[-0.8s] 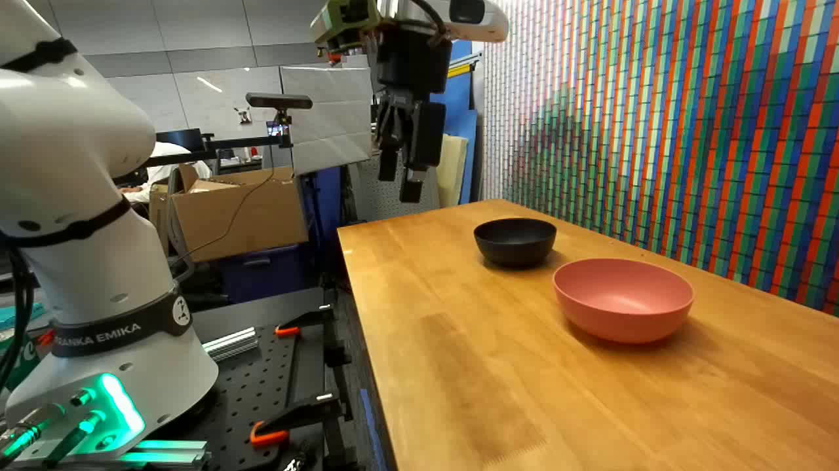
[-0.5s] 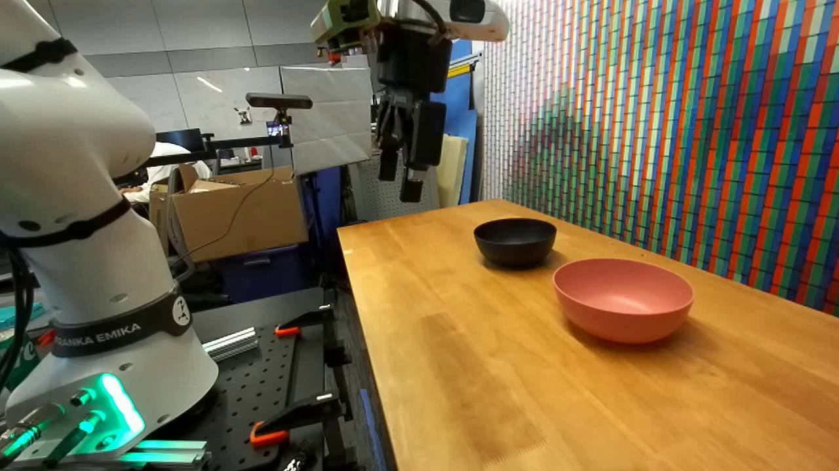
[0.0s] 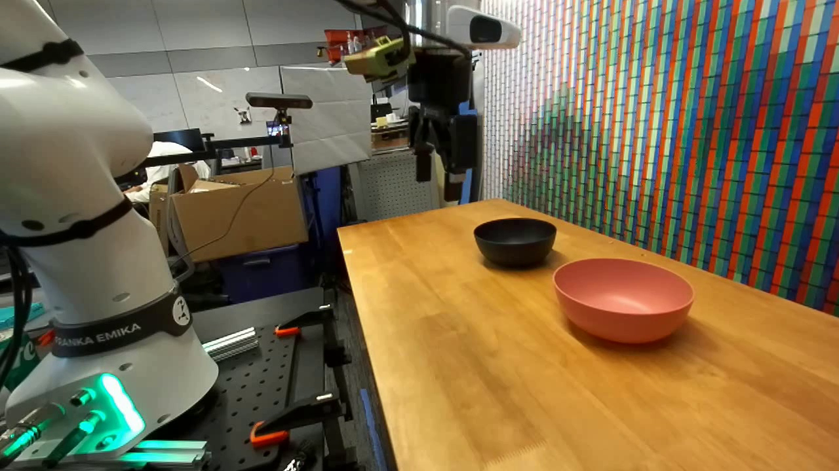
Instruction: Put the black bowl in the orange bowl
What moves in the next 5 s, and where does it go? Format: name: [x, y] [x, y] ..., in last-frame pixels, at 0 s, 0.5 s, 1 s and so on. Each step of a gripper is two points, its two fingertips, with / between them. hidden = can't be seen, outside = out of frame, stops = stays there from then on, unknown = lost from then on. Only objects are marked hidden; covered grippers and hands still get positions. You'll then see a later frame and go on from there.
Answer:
black bowl: [515, 242] [515, 242] [515, 242] [515, 242] [513, 241] [510, 239] [531, 235] [572, 230] [613, 225] [629, 225] [629, 229]
gripper: [451, 201]/[424, 184] [482, 209]/[453, 196] [521, 227]/[490, 218] [543, 242]/[512, 232] [533, 259]/[511, 251] [535, 248]/[531, 247] [539, 240]/[537, 240] [581, 231]/[579, 231] [648, 219]/[645, 218] [708, 227]/[704, 227] [678, 241]/[675, 239]

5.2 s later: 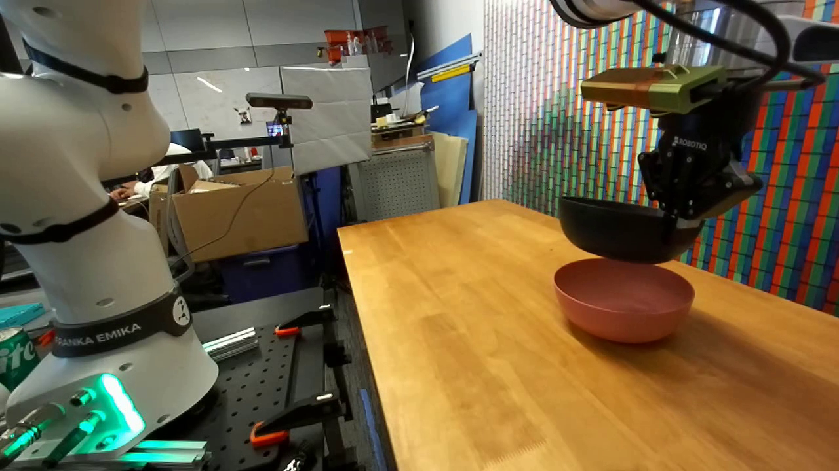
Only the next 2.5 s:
black bowl: [629, 230] [626, 262] [625, 288] stops
gripper: [673, 248]/[671, 246] [683, 254]/[667, 246] [698, 245]/[643, 222] [629, 210]/[579, 191] [635, 175]/[579, 171] [650, 157]/[590, 157]

